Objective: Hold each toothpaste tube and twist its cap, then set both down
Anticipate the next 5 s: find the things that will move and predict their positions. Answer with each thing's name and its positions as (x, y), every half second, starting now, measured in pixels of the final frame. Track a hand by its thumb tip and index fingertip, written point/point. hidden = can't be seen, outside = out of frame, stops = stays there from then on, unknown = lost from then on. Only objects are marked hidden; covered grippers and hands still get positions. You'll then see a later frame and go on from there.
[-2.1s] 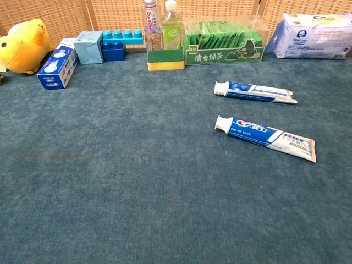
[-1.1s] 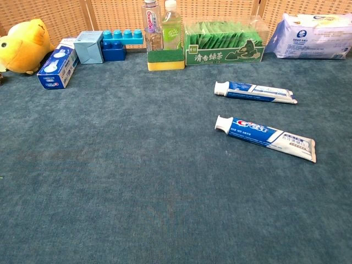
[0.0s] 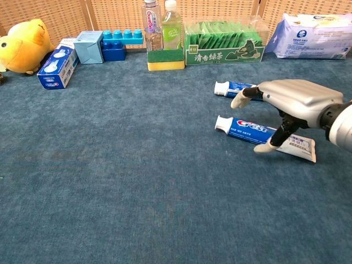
full blue and white Crest toothpaste tube: (266, 137) (268, 134) (277, 123) (277, 126) (277, 126) (284, 124) (286, 123) (286, 123) (287, 123) (290, 121) (290, 121)
right robot hand: (256, 149)/(233, 106) (263, 140)/(239, 100) (277, 124)/(252, 86) (269, 139)/(247, 105) (275, 134)/(253, 103) (295, 129)/(271, 99) (291, 130)/(272, 108) (286, 129)/(271, 114) (285, 128)/(272, 115) (289, 126)/(277, 114) (288, 125)/(278, 111)

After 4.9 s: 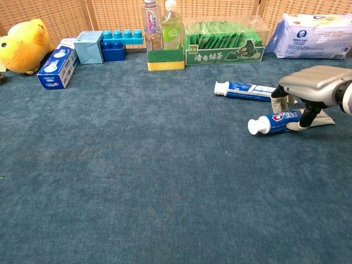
full blue and white Crest toothpaste tube: (289, 121) (290, 119) (303, 108) (289, 124) (276, 129) (274, 128) (271, 130) (265, 135) (260, 137) (254, 138) (252, 138)
left robot hand: outside outside (0, 86)/(23, 58) (79, 90)/(108, 60) (133, 105)/(157, 84) (171, 120)/(194, 97) (194, 129)/(216, 103) (202, 133)/(224, 106) (206, 138)/(229, 111) (209, 137)/(230, 113) (208, 132)/(225, 113)
right robot hand: (288, 126)/(277, 113) (287, 121)/(281, 106) (303, 111)/(296, 92) (288, 127)/(279, 107) (274, 131)/(266, 111) (272, 129)/(264, 110) (270, 132)/(261, 113) (264, 138)/(255, 117) (260, 140)/(250, 119) (255, 141)/(245, 120) (253, 142)/(243, 120)

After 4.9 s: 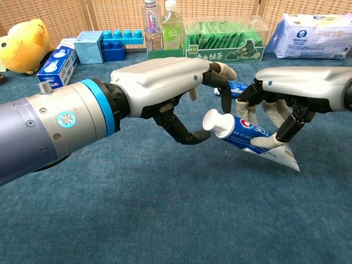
full blue and white Crest toothpaste tube: (251, 138) (256, 138) (257, 132) (269, 117) (278, 109) (305, 116) (321, 131) (328, 152) (329, 155) stops
left robot hand: (210, 134)/(227, 113) (204, 125)/(218, 113) (203, 128)/(216, 116) (198, 133)/(210, 123) (184, 118)/(197, 107) (110, 68)/(126, 52) outside outside outside outside outside
right robot hand: (252, 142)/(242, 120) (257, 142)/(246, 122) (258, 135)/(249, 119) (265, 119)/(260, 102) (272, 109)/(269, 92) (301, 117)/(298, 101) (322, 133)/(317, 119) (334, 145)/(318, 129) (337, 135)/(312, 110) (347, 123)/(326, 96) (351, 111)/(335, 85)

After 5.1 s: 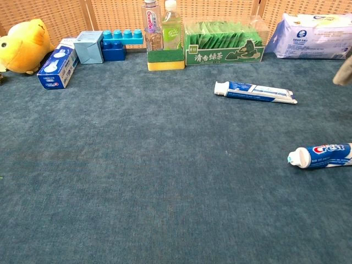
creased blue and white toothpaste tube: (255, 92) (255, 92) (255, 92) (255, 92) (255, 92) (252, 96) (253, 103) (254, 104) stops
right robot hand: (351, 109)/(335, 82) (311, 97)/(293, 73) (277, 89)/(263, 67) (261, 89)/(250, 69) (242, 80)/(238, 76) (233, 84)/(232, 86) (236, 89)/(237, 90) (256, 105)/(250, 92) (261, 109)/(255, 95) (264, 109)/(259, 97) (260, 107)/(256, 96)

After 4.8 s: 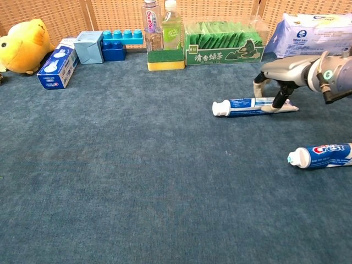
creased blue and white toothpaste tube: (254, 107) (250, 104) (258, 97) (258, 98) (252, 98) (246, 104) (242, 108) (241, 109) (243, 108) (247, 108) (248, 106)
left robot hand: outside outside outside (30, 86)/(58, 64) (91, 92)/(114, 74) (136, 92)/(156, 77) (164, 101)/(183, 83) (176, 103)/(194, 85) (180, 103)/(193, 85) (180, 103)/(191, 86) (179, 102)/(190, 85)
right robot hand: (263, 108)/(259, 98) (256, 105)/(253, 94) (263, 97)/(260, 86) (264, 97)/(261, 84) (260, 97)/(257, 82) (254, 103)/(250, 88) (251, 107)/(247, 91) (249, 110)/(246, 93) (252, 108)/(248, 92) (255, 107)/(251, 92) (256, 104)/(253, 90)

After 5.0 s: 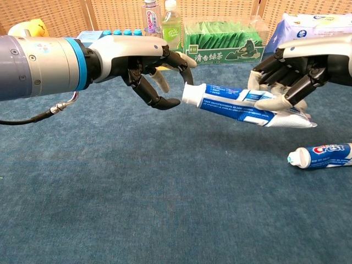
creased blue and white toothpaste tube: (248, 106) (250, 102) (250, 97) (257, 94) (278, 94) (296, 95) (303, 103) (309, 126) stops
left robot hand: (179, 102)/(190, 85) (176, 102)/(187, 90) (171, 100)/(182, 92) (135, 76)/(149, 67) (86, 45)/(102, 34) outside outside outside outside outside outside
right robot hand: (256, 104)/(253, 90) (257, 100)/(255, 86) (257, 95)/(256, 82) (263, 91)/(263, 78) (284, 92)/(282, 79) (301, 93)/(300, 80) (310, 92)/(306, 78) (324, 73)/(312, 58) (351, 59)/(342, 42) outside outside

